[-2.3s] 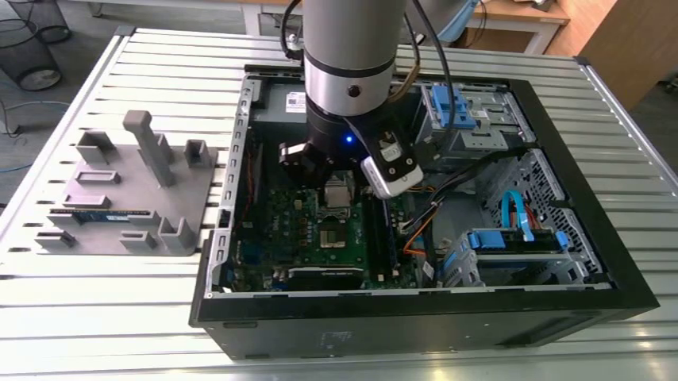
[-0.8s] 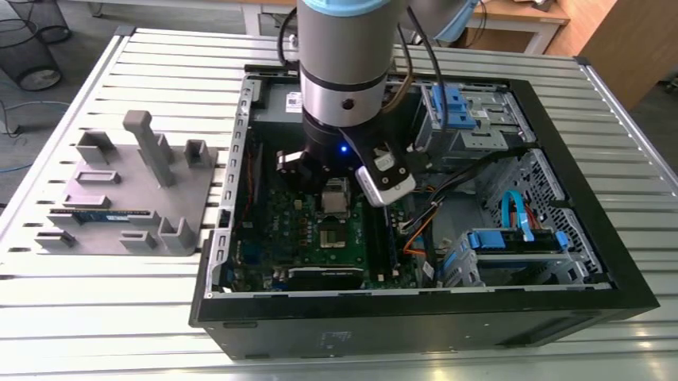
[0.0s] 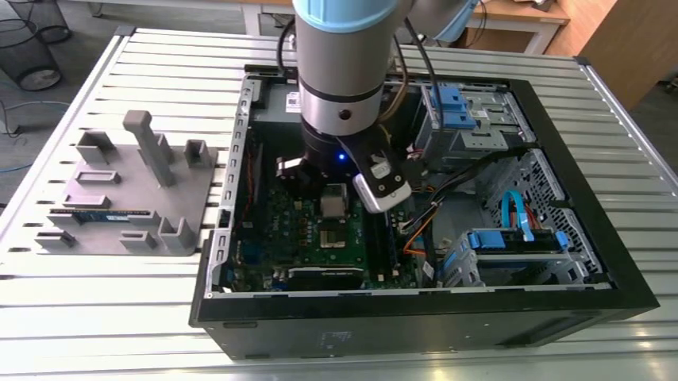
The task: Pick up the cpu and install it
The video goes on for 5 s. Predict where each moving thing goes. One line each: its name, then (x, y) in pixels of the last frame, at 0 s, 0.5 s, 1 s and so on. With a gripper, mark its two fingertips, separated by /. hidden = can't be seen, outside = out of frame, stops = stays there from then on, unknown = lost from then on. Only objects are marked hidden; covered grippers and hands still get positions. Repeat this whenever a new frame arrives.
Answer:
square silver CPU: (333, 206) (333, 207) (333, 207) (333, 208) (332, 209) (332, 211) (332, 214) (332, 217) (332, 221) stops
gripper: (349, 211)/(323, 213) (349, 212)/(322, 214) (349, 212)/(322, 214) (349, 212)/(322, 214) (349, 213)/(322, 215) (349, 216)/(322, 217) (349, 219)/(322, 220) (349, 224)/(322, 224) (348, 228)/(322, 229) stops

